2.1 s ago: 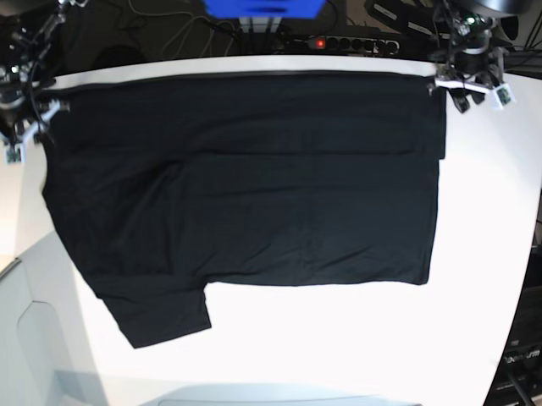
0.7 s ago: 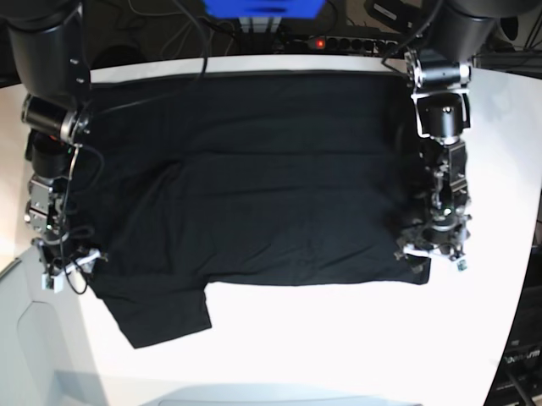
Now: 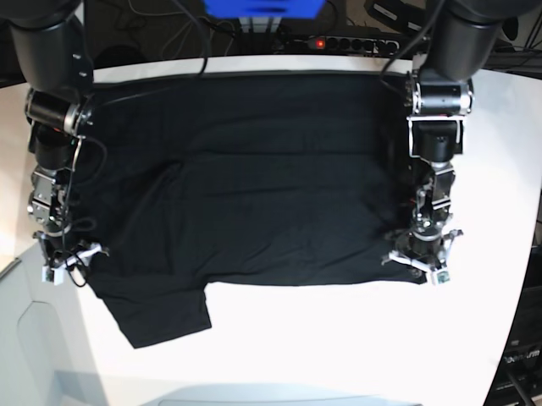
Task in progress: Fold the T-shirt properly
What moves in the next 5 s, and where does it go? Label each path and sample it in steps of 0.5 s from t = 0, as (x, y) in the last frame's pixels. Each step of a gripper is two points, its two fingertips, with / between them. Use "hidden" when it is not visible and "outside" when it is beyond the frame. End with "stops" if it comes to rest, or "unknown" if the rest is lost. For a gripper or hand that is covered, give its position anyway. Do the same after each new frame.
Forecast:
black T-shirt: (235, 187) (235, 186) (236, 179) (236, 160) (234, 137) stops
robot's left gripper: (421, 269)/(412, 272) (410, 265)/(409, 266) (442, 264)/(440, 265) (455, 213)/(454, 213) (456, 170)/(455, 171) (451, 157)/(449, 158) (460, 154)/(444, 163) (460, 168)/(447, 176) (456, 174)/(455, 175) stops
robot's right gripper: (95, 273)/(79, 269) (88, 271)/(86, 271) (70, 275)/(68, 275) (65, 215)/(63, 215) (59, 177)/(57, 177) (70, 157)/(64, 158) (81, 176)/(52, 181) (83, 195)/(55, 198) (117, 221)/(90, 228) (112, 207)/(87, 211) (113, 206)/(112, 206)

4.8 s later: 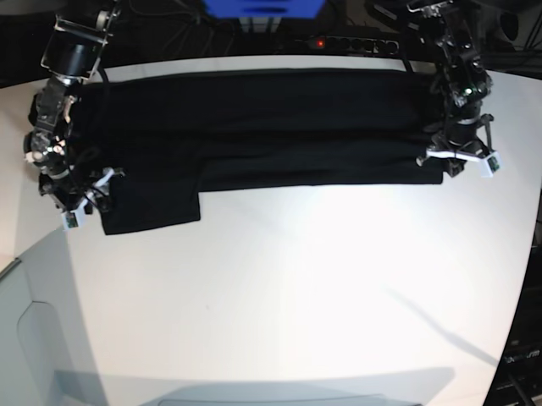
black T-shirt: (234, 135) (231, 138) (238, 132) (238, 130) (236, 126) (234, 124) stops
robot's left gripper: (456, 175)/(455, 175) (457, 177)/(456, 178) (472, 172)/(470, 173) (459, 159)/(458, 160) (454, 135)/(453, 135) (449, 121)/(448, 122) (448, 120)/(447, 120) (444, 118)/(443, 118) (443, 118)/(442, 118) (454, 101)/(428, 114) (432, 112)/(422, 117)
robot's right gripper: (116, 204)/(96, 209) (88, 231)/(87, 231) (66, 163)/(64, 164) (70, 98)/(69, 98) (47, 88)/(46, 88) (39, 125)/(38, 125) (47, 133)/(46, 133) (36, 147)/(19, 144) (90, 124)/(73, 123) stops

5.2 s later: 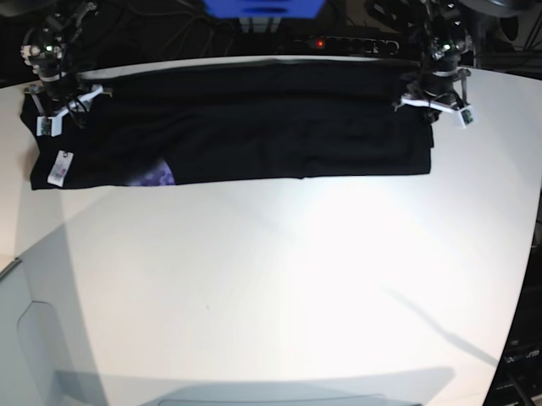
black T-shirt: (230, 124) (214, 124) (191, 126) (176, 127) (168, 127) (163, 127) stops
robot's left gripper: (428, 118)/(425, 119) (388, 137)/(385, 138) (259, 143)/(256, 142) (209, 140)/(206, 138) (168, 135)/(166, 133) (157, 129)/(149, 119) (168, 171)/(146, 150) (218, 125)/(199, 107) (192, 152)/(174, 130) (354, 186)/(329, 179) (371, 189)/(346, 184)
robot's right gripper: (90, 126)/(72, 125) (90, 127)/(72, 126) (89, 132)/(72, 131) (89, 137)/(71, 136) (89, 137)/(71, 136) (89, 137)/(71, 136) (89, 137)/(72, 136) (88, 147)/(71, 145) (78, 158)/(60, 157) (54, 163)/(34, 158) (54, 152)/(35, 147)

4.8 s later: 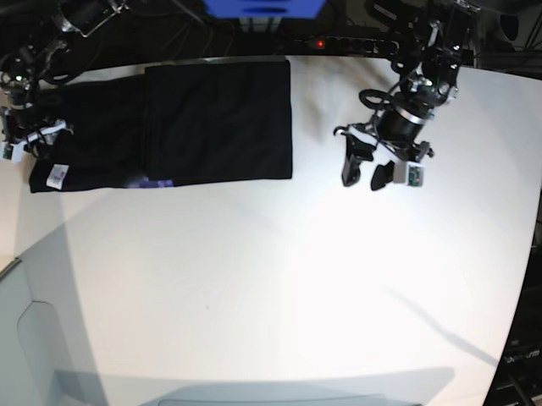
black T-shirt: (163, 127) (160, 128) (165, 128) (177, 129) (205, 129) (228, 129) stops
robot's left gripper: (372, 190)/(348, 186) (371, 182)/(347, 177) (352, 159)/(330, 158) (323, 163)/(301, 160) (323, 163)/(301, 160) (324, 159)/(302, 156) (389, 159)/(367, 160) (414, 159)/(392, 161) (429, 162)/(407, 166) (443, 162)/(421, 166) (442, 162)/(420, 166)
robot's right gripper: (54, 158)/(35, 152) (53, 152)/(35, 146) (57, 151)/(54, 151) (83, 169)/(79, 169) (236, 145)/(232, 146) (278, 143)/(275, 145) (285, 139)/(269, 150) (244, 155)/(220, 170) (289, 88)/(272, 110) (284, 103)/(267, 129) (292, 65)/(279, 89)

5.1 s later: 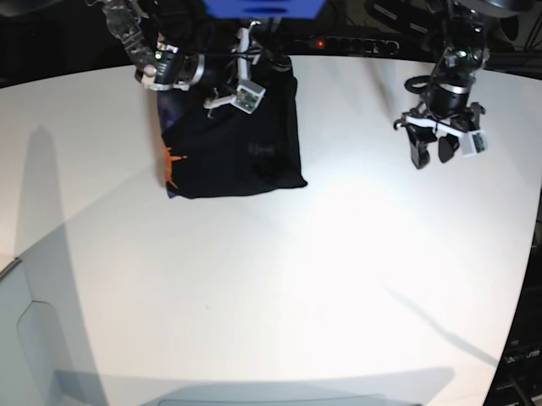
black T-shirt: (229, 128) (229, 128) (229, 129) (229, 133) (227, 142) (210, 167) (188, 176) stops
robot's left gripper: (442, 163)/(420, 167) (383, 164)/(360, 167) (314, 140)/(281, 141) (291, 134)/(279, 134) (277, 160)/(272, 158) (229, 214)/(226, 210) (201, 236)/(194, 216) (226, 292)/(206, 265) (402, 223)/(373, 226) (334, 214)/(304, 218) (264, 225)/(232, 225)
robot's right gripper: (288, 62)/(276, 86) (264, 104)/(248, 130) (218, 156)/(195, 177) (186, 174)/(162, 190) (158, 198)/(132, 210) (135, 197)/(108, 205) (119, 191)/(94, 196) (118, 194)/(93, 199) (124, 193)/(102, 195) (113, 171)/(91, 173) (104, 169)/(81, 169)

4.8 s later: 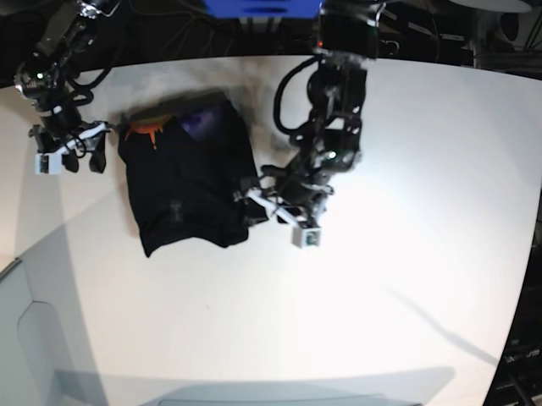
black T-shirt: (191, 175) (191, 175) (198, 176) (207, 177) (216, 179) stops
robot's left gripper: (282, 223)/(250, 225) (241, 217)/(211, 214) (224, 231)/(222, 231) (268, 209)/(267, 209) (273, 213)/(271, 213) (283, 221)/(281, 221) (297, 225)/(272, 232) (392, 218)/(368, 231) (450, 174)/(431, 191) (449, 170)/(429, 186) (444, 140)/(424, 156)
robot's right gripper: (103, 171)/(81, 172) (103, 168)/(81, 168) (104, 167)/(81, 168) (107, 168)/(84, 169) (188, 176)/(184, 177) (211, 161)/(210, 161) (210, 161)/(209, 161) (223, 178)/(222, 179) (249, 153)/(248, 154) (184, 185)/(183, 185) (150, 160)/(149, 160)

